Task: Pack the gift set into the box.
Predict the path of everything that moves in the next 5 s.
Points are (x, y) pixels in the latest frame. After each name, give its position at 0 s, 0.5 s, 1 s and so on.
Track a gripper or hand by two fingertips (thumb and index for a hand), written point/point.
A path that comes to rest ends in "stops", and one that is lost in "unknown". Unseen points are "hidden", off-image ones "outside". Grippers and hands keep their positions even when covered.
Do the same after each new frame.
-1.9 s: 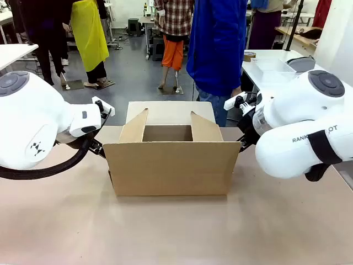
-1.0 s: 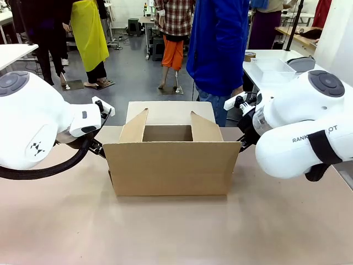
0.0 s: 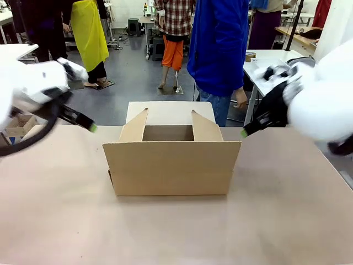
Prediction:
grey zippered pouch: (301, 64) (301, 64) (302, 62) (304, 59) (291, 60) (267, 65) hidden hidden hidden hidden hidden
hand on the left: (247, 102)/(242, 108) (245, 103)/(240, 108) (243, 103)/(238, 109) (241, 104)/(237, 109) (242, 103)/(238, 109) (247, 103)/(242, 109) (241, 104)/(237, 109) (238, 104)/(233, 109) (239, 104)/(235, 109) stops
hand on the right: outside (252, 51)/(256, 52) (268, 52)/(274, 51) (296, 54)/(304, 49) (290, 57)/(299, 53) (261, 60)/(271, 60) outside outside outside (265, 55)/(271, 54) (263, 56)/(269, 55)
robot's left gripper: (90, 127)/(70, 118) outside outside outside outside (59, 100)/(53, 117) (78, 100)/(68, 116) (120, 106)/(99, 115) (145, 116)/(118, 118) (161, 128)/(134, 125) (157, 131)/(130, 125)
robot's right gripper: (266, 124)/(246, 131) outside outside outside outside (280, 114)/(259, 109) (256, 121)/(233, 124) (237, 122)/(214, 130) (223, 111)/(202, 117) (226, 115)/(209, 122) (224, 116)/(208, 124)

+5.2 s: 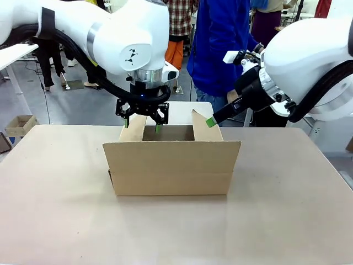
hand on the right: (261, 56)/(268, 56) outside outside outside outside outside outside outside outside outside (252, 77)/(247, 88)
robot's left gripper: (157, 132)/(129, 126) (157, 136)/(130, 130) (149, 137)/(123, 129) (140, 137)/(114, 128) (130, 129)/(102, 120) (111, 128)/(82, 121) (104, 134)/(77, 133) (96, 141)/(75, 149) stops
robot's right gripper: (224, 116)/(208, 123) (225, 116)/(208, 123) (225, 116)/(208, 123) (225, 116)/(208, 123) (225, 116)/(208, 123) (225, 116)/(208, 123) (225, 115)/(208, 123) (225, 115)/(208, 123) (225, 116)/(209, 123) (215, 110)/(192, 116) (204, 111)/(178, 124)

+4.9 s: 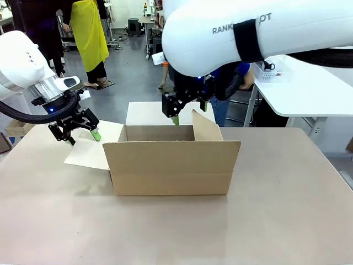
grey zippered pouch: (266, 68) hidden hidden hidden hidden hidden hidden hidden (238, 66) (226, 68) (208, 92)
white plastic basket: (268, 71) hidden hidden hidden hidden hidden hidden hidden (238, 71) (223, 74) (204, 96)
white digital clock: hidden hidden hidden hidden hidden hidden hidden hidden (249, 71) (232, 76) (214, 100)
hand on the left: outside outside outside outside (248, 47)/(248, 54) (240, 50)/(243, 56) outside (220, 59)/(223, 68) (213, 58)/(214, 69) (197, 57)/(193, 71) (174, 82)/(167, 94)
hand on the right: (252, 77)/(247, 88) outside outside (254, 35)/(260, 34) (256, 37)/(264, 38) outside outside outside (260, 56)/(265, 65) (250, 66)/(254, 73) (235, 89)/(241, 96)
robot's right gripper: (202, 111)/(176, 123) (207, 132)/(178, 141) (211, 141)/(184, 149) (218, 137)/(193, 145) (224, 131)/(199, 140) (230, 128)/(205, 138) (250, 117)/(223, 129) (270, 125)/(243, 134) (275, 150)/(248, 153) (276, 146)/(249, 150) (276, 146)/(249, 150)

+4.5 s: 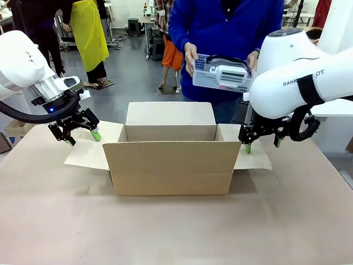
grey zippered pouch: (226, 68) (208, 92) (190, 116) (175, 136) (175, 140) (174, 143) stops
white plastic basket: (223, 74) (204, 96) (184, 119) (169, 137) (168, 142) (168, 145) stops
white digital clock: (232, 76) (214, 100) (196, 124) (182, 143) hidden hidden hidden hidden hidden hidden hidden
hand on the left: (197, 57)/(193, 71) (174, 82)/(167, 94) (150, 107)/(142, 118) (131, 127)/(121, 136) outside outside outside outside (97, 110)/(106, 119) (131, 131)/(129, 136) (131, 134)/(130, 139)
hand on the right: (250, 66)/(254, 73) (235, 89)/(241, 96) (220, 112)/(227, 120) (209, 129)/(217, 137) (212, 125)/(218, 132) (215, 121)/(218, 127) (213, 120)/(217, 126) (214, 120)/(218, 127) (250, 108)/(243, 119) (208, 126)/(211, 131) (211, 128)/(213, 133)
robot's left gripper: (97, 140)/(76, 148) (97, 140)/(76, 148) (97, 140)/(76, 148) (97, 140)/(76, 148) (97, 140)/(76, 148) (97, 138)/(76, 146) (9, 79)/(11, 108) (1, 97)/(8, 126) outside stops
robot's right gripper: (276, 146)/(249, 150) (276, 146)/(249, 150) (276, 146)/(249, 150) (276, 146)/(249, 150) (276, 146)/(249, 150) (277, 145)/(250, 148) (333, 129)/(312, 114) (350, 139)/(337, 118) (348, 136)/(333, 116) stops

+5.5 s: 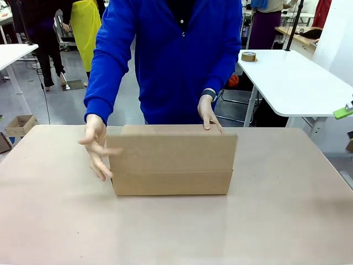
brown cardboard box: (172, 159) (170, 162) (169, 165) (168, 168) stops
hand on the left: (79, 142)/(121, 151) (105, 137)/(124, 145) (130, 131)/(127, 139) (155, 126)/(130, 133) (155, 126)/(130, 136) (155, 126)/(130, 141) stops
hand on the right: (207, 129)/(223, 134) (203, 136)/(219, 145) (198, 143)/(216, 156) (194, 151)/(212, 168) (193, 140)/(209, 155) (191, 127)/(206, 141) stops
robot's left gripper: outside/(0, 117) outside/(0, 117) outside/(0, 117) outside/(0, 117) outside/(0, 117) outside/(10, 115) (71, 99)/(84, 108) (70, 98)/(83, 108) (105, 121)/(114, 108) (144, 151)/(149, 124) (146, 170)/(149, 148)
robot's right gripper: (348, 136)/(334, 116) (348, 136)/(334, 116) (348, 136)/(334, 116) (349, 136)/(334, 116) (349, 136)/(334, 116) (338, 134)/(324, 117) (237, 121)/(227, 127) (237, 121)/(228, 128) (202, 111)/(201, 131) (186, 142)/(188, 161) (185, 146)/(187, 163)

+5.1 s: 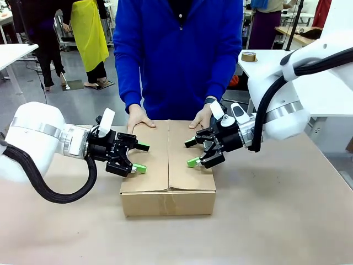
brown tape roll: (249, 56) (249, 56) (249, 56) (249, 56) (249, 56) (249, 56) (247, 54) (223, 53) (187, 71) (178, 82) (176, 84)
hand on the left: (155, 126)/(130, 141) (155, 126)/(130, 141) (151, 121)/(132, 132) (160, 118)/(147, 127) (179, 121)/(170, 128) (200, 117)/(194, 123) (226, 83)/(222, 89) (228, 50)/(231, 54) (179, 62)/(181, 67) (154, 40)/(155, 47) (175, 94)/(174, 113)
hand on the right: (191, 127)/(206, 141) (191, 127)/(206, 141) (192, 122)/(204, 133) (203, 107)/(211, 114) (219, 87)/(226, 93) (235, 68)/(240, 70) (242, 50)/(248, 49) (220, 44)/(229, 49) (183, 56)/(189, 66) (179, 67)/(181, 77) (178, 72)/(184, 83)

